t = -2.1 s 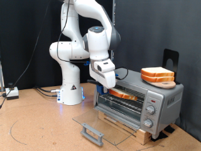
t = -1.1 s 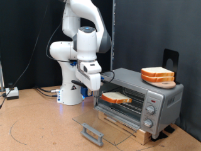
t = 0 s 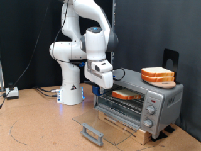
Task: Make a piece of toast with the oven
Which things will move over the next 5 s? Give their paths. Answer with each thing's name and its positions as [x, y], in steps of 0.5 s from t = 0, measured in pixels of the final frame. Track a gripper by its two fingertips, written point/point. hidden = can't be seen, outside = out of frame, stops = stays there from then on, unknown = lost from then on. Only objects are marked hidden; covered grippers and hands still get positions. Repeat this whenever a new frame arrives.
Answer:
black spatula with blue grip block: [100, 90] [94, 90] [87, 90] [83, 88] [92, 78] [101, 68] [110, 62] [120, 62] [126, 67] [127, 68] [127, 68]
gripper: [100, 93]/[96, 90] [96, 93]/[92, 90] [81, 93]/[79, 90] [84, 91]/[82, 89] [93, 74]/[90, 73] [100, 69]/[96, 68] [111, 64]/[106, 63] [122, 63]/[117, 62] [128, 68]/[123, 67] [133, 68]/[124, 66] [135, 55]/[125, 55]

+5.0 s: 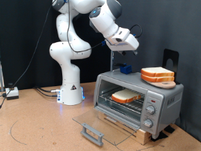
gripper: [135, 55]/[125, 55] [130, 55]/[120, 55] [116, 58]/[108, 57] [108, 63]/[100, 61] [105, 64]/[105, 58] [103, 66]/[106, 55] [100, 67]/[105, 54] [88, 73]/[95, 59] [78, 81]/[87, 67] [80, 78]/[88, 63] [82, 81]/[88, 64]

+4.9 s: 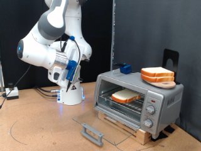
glass oven door with handle: [105, 126] [105, 126] [105, 126] [105, 126] [105, 126] [105, 126] [105, 126] [106, 121] [109, 112] [114, 104] [119, 99]
gripper: [82, 79]/[88, 62] [79, 93]/[87, 77] [80, 97]/[86, 81] [76, 108]/[83, 91] [69, 120]/[78, 104] [66, 125]/[74, 110] [74, 122]/[80, 107] [80, 113]/[84, 98] [85, 101]/[86, 85] [92, 92]/[93, 76] [100, 85]/[100, 70]

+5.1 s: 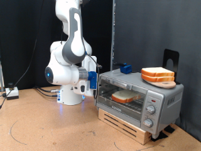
gripper: [100, 84]/[101, 69] [93, 91]/[97, 75] [94, 88]/[97, 72] [93, 92]/[97, 75] [96, 94]/[98, 76] [98, 107]/[102, 88] [106, 106]/[107, 86] [112, 117]/[114, 97] [115, 120]/[117, 100] [122, 129]/[124, 110] [130, 133]/[133, 115]

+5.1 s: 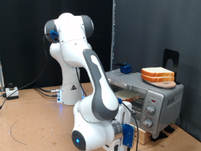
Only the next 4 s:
gripper: [131, 132]/[134, 115] [140, 130]/[142, 112] [142, 131]/[144, 113] [144, 129]/[146, 113] [145, 124]/[145, 122] [145, 125]/[145, 123] [145, 125]/[145, 123] [145, 124]/[145, 121] [136, 126]/[134, 111]

